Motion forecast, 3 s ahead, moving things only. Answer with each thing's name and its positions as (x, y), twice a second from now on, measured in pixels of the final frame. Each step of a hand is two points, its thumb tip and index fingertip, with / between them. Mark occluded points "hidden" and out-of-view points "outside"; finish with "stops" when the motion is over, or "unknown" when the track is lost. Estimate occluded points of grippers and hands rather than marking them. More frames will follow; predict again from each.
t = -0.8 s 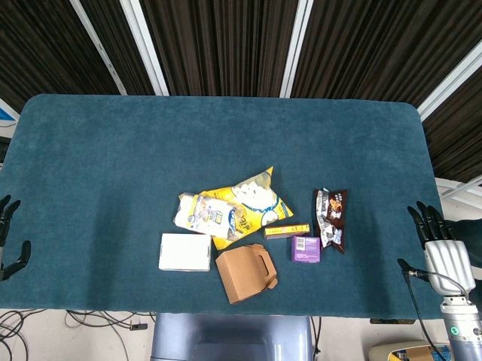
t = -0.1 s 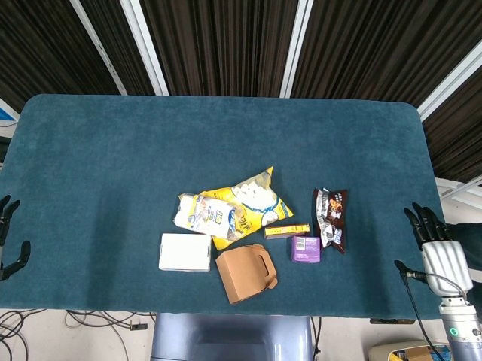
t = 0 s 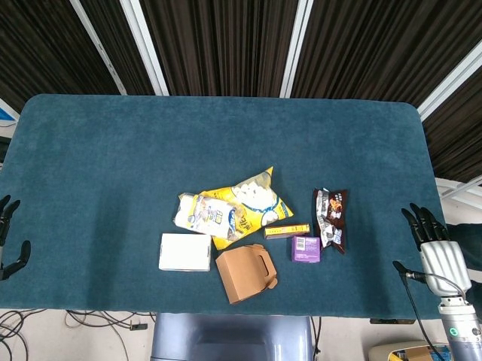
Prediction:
right robot hand: (395, 262)/(403, 210) (389, 264)/(395, 211) (354, 267)/(350, 220) (322, 268)/(311, 229) (305, 265)/(296, 233) (303, 262)/(294, 233) (304, 259)/(297, 231)

